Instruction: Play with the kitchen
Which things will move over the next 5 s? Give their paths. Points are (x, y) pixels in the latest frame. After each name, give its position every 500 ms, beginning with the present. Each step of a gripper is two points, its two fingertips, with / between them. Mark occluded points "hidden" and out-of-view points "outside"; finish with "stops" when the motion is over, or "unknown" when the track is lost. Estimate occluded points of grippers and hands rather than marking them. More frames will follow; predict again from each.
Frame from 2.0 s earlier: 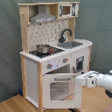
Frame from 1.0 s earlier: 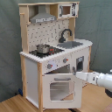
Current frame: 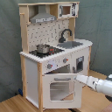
white toy oven door with window: (62, 91) (62, 91) (62, 91) (62, 91) (62, 91) (62, 91) (61, 90) (60, 89) (58, 87) (57, 86) (56, 86)
gripper: (74, 78)/(80, 81) (74, 80)/(79, 84) (75, 81)/(79, 86) (74, 79)/(78, 86) (73, 77)/(76, 85) (73, 75)/(75, 83) (69, 73)/(72, 81) (66, 73)/(69, 80) (62, 73)/(66, 79) (60, 69)/(64, 76) (58, 66)/(63, 72)

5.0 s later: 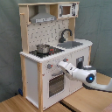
gripper: (58, 66)/(63, 72) (58, 66)/(63, 71) (58, 67)/(63, 71) (56, 69)/(61, 72) (54, 67)/(59, 72) (50, 65)/(55, 70) (47, 65)/(52, 69) (49, 66)/(49, 66) stops

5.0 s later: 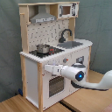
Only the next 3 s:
gripper: (49, 66)/(49, 66) (49, 66)/(49, 66) (49, 66)/(49, 66) (49, 66)/(49, 66) (49, 66)/(49, 66) (45, 69)/(53, 64) (45, 68)/(53, 66)

